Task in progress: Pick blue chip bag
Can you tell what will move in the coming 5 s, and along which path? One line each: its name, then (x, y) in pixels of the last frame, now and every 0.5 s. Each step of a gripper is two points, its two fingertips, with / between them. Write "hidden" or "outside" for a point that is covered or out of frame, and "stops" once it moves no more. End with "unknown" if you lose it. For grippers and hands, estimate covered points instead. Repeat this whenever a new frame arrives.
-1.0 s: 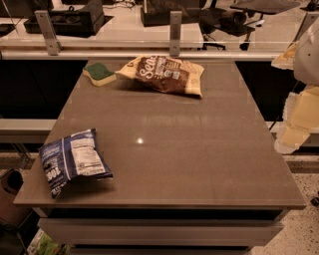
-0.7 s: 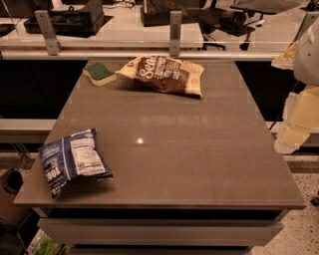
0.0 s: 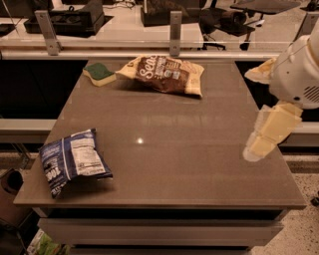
blue chip bag: (73, 160) (73, 160) (73, 160) (73, 160) (73, 160) (73, 160) (73, 160) (73, 160) (73, 160) (62, 158) (48, 161)
robot gripper with yellow fingers: (246, 75)/(248, 157) (218, 83)/(213, 161) (187, 91)/(176, 166) (167, 98)/(155, 170) (160, 101)/(148, 171) (147, 104)/(133, 174) (132, 109)/(116, 180) (115, 112)/(98, 186) (101, 122)/(83, 199) (84, 140)/(72, 190) (70, 156)/(65, 173)

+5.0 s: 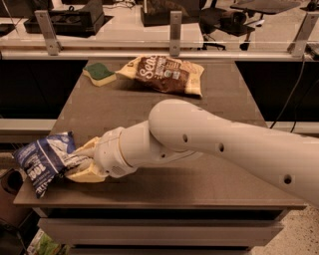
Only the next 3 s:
blue chip bag: (48, 161) (44, 163) (43, 163) (44, 155) (48, 139) (56, 122) (72, 103)
robot gripper with yellow fingers: (70, 156)/(65, 173) (68, 160)/(65, 171) (68, 158)/(66, 168) (71, 150)/(69, 160) (78, 134)/(76, 145) (89, 117)/(86, 129) (106, 98)/(103, 111)

